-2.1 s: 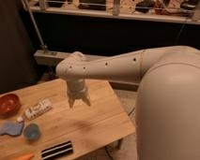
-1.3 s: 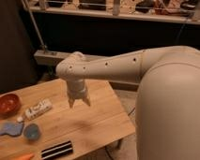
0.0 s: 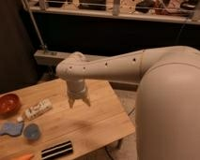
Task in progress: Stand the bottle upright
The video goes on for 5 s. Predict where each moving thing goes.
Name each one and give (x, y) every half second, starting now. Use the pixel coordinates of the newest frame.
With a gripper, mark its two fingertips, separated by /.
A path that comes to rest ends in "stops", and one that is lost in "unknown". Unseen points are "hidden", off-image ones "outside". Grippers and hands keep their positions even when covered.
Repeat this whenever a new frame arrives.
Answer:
robot's right gripper: (70, 106)/(89, 104) (70, 106)/(89, 104) (70, 106)/(89, 104) (70, 106)/(89, 103) (70, 106)/(89, 103) (69, 99)/(88, 95) (59, 87)/(77, 78) (46, 98)/(59, 84) (40, 105)/(45, 90) (30, 110)/(33, 94) (30, 109)/(34, 94)

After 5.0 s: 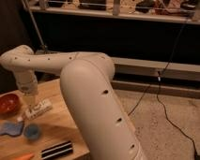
robot's right gripper: (30, 109)/(34, 94) (26, 107)/(27, 91) (18, 112)/(14, 96) (12, 119)/(4, 105) (15, 121)/(8, 107) (17, 124)/(10, 111) (17, 126)/(10, 113) (19, 127)/(12, 115) (20, 127)/(13, 115) stops

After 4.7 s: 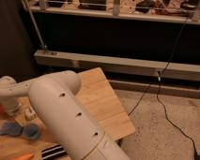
plastic bottle with white label: (36, 111) (36, 111) (36, 111) (36, 111) (36, 111) (36, 111) (36, 111) (36, 110) (36, 109) (37, 108) (38, 107)
robot's right gripper: (22, 127)/(14, 115) (21, 127)/(14, 116) (20, 126)/(14, 116) (20, 126)/(14, 116) (21, 126)/(15, 116) (20, 125)/(15, 118) (20, 124)/(16, 118) (19, 123)/(16, 117) (19, 121)/(16, 115) (19, 119)/(16, 112) (19, 117)/(15, 110)

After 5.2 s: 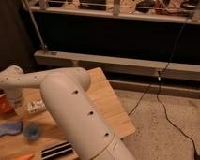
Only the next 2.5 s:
plastic bottle with white label: (38, 106) (38, 105) (39, 104) (40, 103) stops
robot's right gripper: (19, 116)/(15, 109) (18, 114)/(15, 107) (20, 112)/(16, 105) (20, 111)/(17, 104) (21, 110)/(17, 103) (20, 110)/(17, 102)

